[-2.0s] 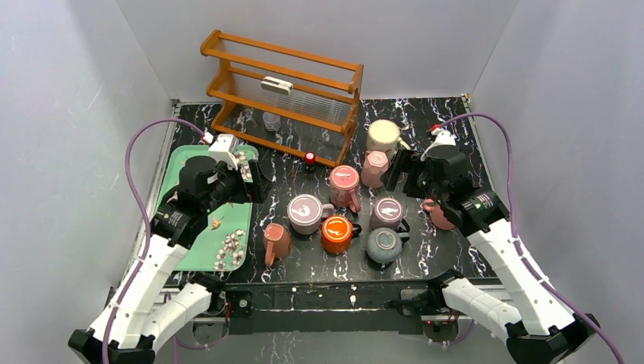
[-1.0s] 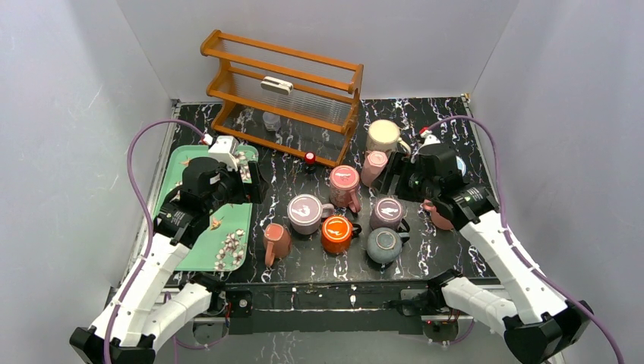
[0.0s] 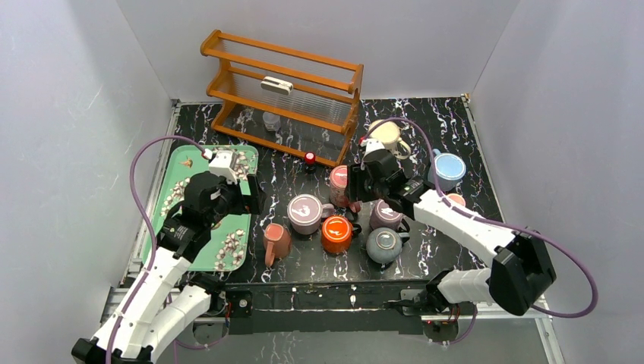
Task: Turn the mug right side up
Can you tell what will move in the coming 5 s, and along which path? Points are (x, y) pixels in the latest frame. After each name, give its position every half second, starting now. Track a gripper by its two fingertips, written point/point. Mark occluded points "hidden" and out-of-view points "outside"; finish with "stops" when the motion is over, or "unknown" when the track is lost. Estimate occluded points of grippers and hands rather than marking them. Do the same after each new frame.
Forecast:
pink patterned mug: (344, 187) (344, 186) (343, 184) (345, 181) (347, 173) (344, 160) (332, 152) (323, 139) (312, 139) (305, 136) (304, 136)
robot's left gripper: (240, 192)/(268, 193) (240, 191)/(268, 193) (240, 191)/(268, 194) (241, 192)/(269, 194) (249, 190)/(274, 189) (265, 185)/(285, 184) (289, 181)/(297, 181) (299, 177)/(302, 176) (304, 171)/(304, 170) stops
robot's right gripper: (345, 191)/(361, 189) (344, 196)/(357, 192) (345, 197)/(353, 195) (348, 195)/(353, 194) (348, 186)/(354, 185) (345, 176)/(350, 176) (332, 171)/(335, 170) (324, 159)/(327, 159) (312, 161)/(314, 161) (306, 159)/(307, 158) (305, 157)/(306, 157)

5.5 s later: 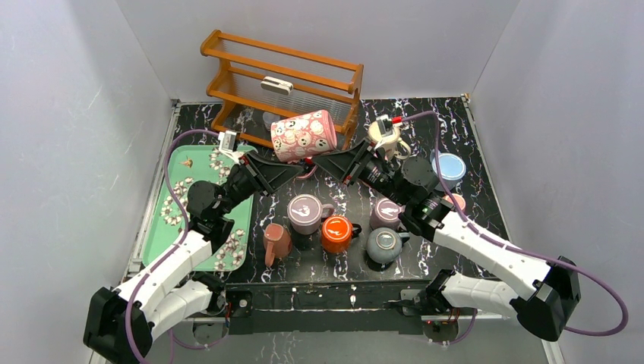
pink patterned mug: (303, 137) (301, 135) (300, 135) (302, 136) (307, 135) (296, 131) (271, 137) (241, 157) (214, 152) (193, 151) (181, 155)
robot's left gripper: (302, 167)/(302, 168) (300, 166)/(300, 167) (297, 163)/(296, 163) (297, 160)/(296, 161) (295, 156)/(295, 157) (287, 151)/(288, 152) (264, 154)/(267, 154) (235, 167)/(240, 166) (214, 166)/(218, 165) (199, 165)/(202, 164) (187, 166)/(190, 165)
robot's right gripper: (315, 156)/(317, 155) (312, 156)/(314, 155) (310, 157)/(311, 156) (311, 158)/(313, 157) (314, 166)/(318, 163) (325, 181)/(337, 173) (345, 192)/(363, 185) (353, 195)/(375, 192) (352, 196)/(374, 193) (355, 196)/(376, 192) (359, 198)/(378, 193)

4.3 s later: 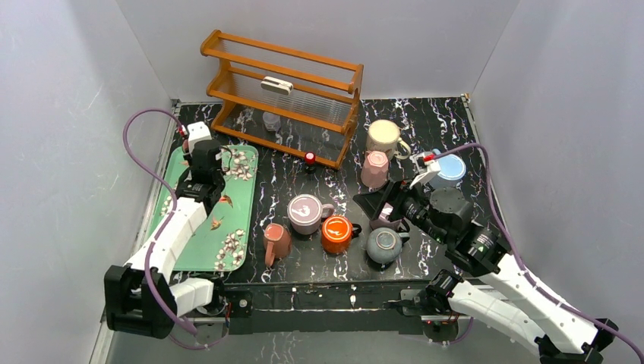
pink patterned mug: (198, 150) (186, 153) (180, 153) stops
robot's left gripper: (203, 165)/(207, 163) (192, 163)/(196, 161) (184, 164)/(187, 163) (183, 159)/(186, 157) (177, 153)/(186, 147) (174, 145)/(199, 131) (215, 149)/(239, 138) (264, 171)/(285, 171) (270, 182)/(291, 187) stops
robot's right gripper: (355, 196)/(376, 192) (357, 198)/(377, 193) (357, 199)/(377, 193) (354, 197)/(374, 191) (354, 197)/(374, 191) (355, 198)/(378, 197) (354, 199)/(382, 199) (350, 183)/(380, 177) (379, 150)/(408, 145) (391, 147)/(412, 140) (390, 149)/(407, 139)

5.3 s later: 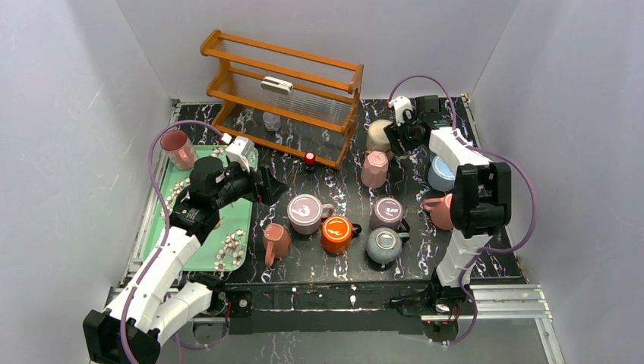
cream floral mug: (383, 139) (383, 139) (384, 139) (386, 139) (394, 141) (397, 142) (397, 141) (396, 139) (395, 139) (401, 139) (407, 127)
robot's right gripper: (391, 149)/(407, 139) (392, 147)/(406, 137) (393, 147)/(403, 139) (400, 147)/(404, 144) (407, 151)/(412, 149) (402, 159)/(415, 155) (400, 157)/(411, 153) (402, 155)/(408, 153) (402, 153)/(407, 151) (409, 152)/(414, 151) (411, 144)/(417, 143)

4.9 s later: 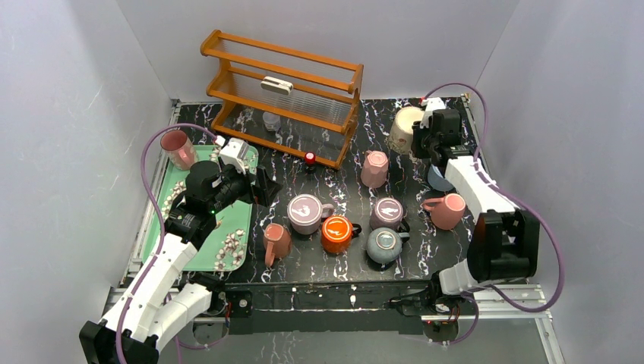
cream floral mug: (406, 130) (400, 124) (365, 132) (325, 132) (292, 123) (281, 120) (276, 120) (273, 120) (275, 122) (268, 123) (271, 127)
robot's left gripper: (259, 178)/(283, 185) (268, 176)/(289, 180) (286, 177)/(296, 178) (293, 176)/(296, 173) (290, 166)/(288, 163) (285, 155)/(279, 156) (281, 151)/(277, 153) (280, 149)/(276, 150) (279, 150)/(277, 150) (269, 150)/(268, 150) (270, 151)/(271, 151)
robot's right gripper: (412, 145)/(418, 145) (402, 142)/(407, 142) (368, 152)/(372, 152) (327, 159)/(330, 158) (299, 146)/(301, 144) (285, 150)/(287, 148) (284, 147)/(285, 145) (282, 146)/(283, 145) (282, 146)/(284, 145) (293, 151)/(302, 141) (314, 163)/(326, 148)

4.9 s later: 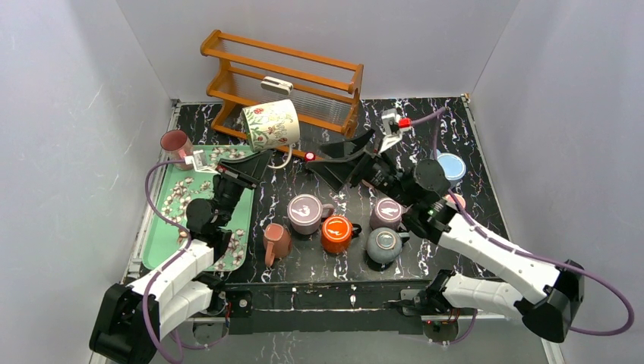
cream floral mug: (271, 126) (264, 135) (247, 144) (229, 152) (211, 154) (209, 155) (210, 154) (209, 152) hidden hidden hidden
robot's left gripper: (270, 151)/(270, 151) (261, 153)/(263, 153) (236, 166)/(239, 166) (228, 164)/(231, 163) (218, 168)/(220, 166) (217, 168)/(220, 167) (217, 161)/(219, 160) (215, 160)/(217, 159) (209, 156)/(217, 153) (208, 146)/(227, 137) (229, 144)/(254, 135)
robot's right gripper: (310, 161)/(321, 146) (331, 170)/(347, 156) (340, 177)/(359, 163) (342, 180)/(360, 165) (345, 181)/(363, 165) (347, 182)/(365, 165) (347, 182)/(365, 166) (346, 186)/(364, 168) (344, 189)/(363, 170) (346, 188)/(369, 176) (354, 194)/(381, 192)

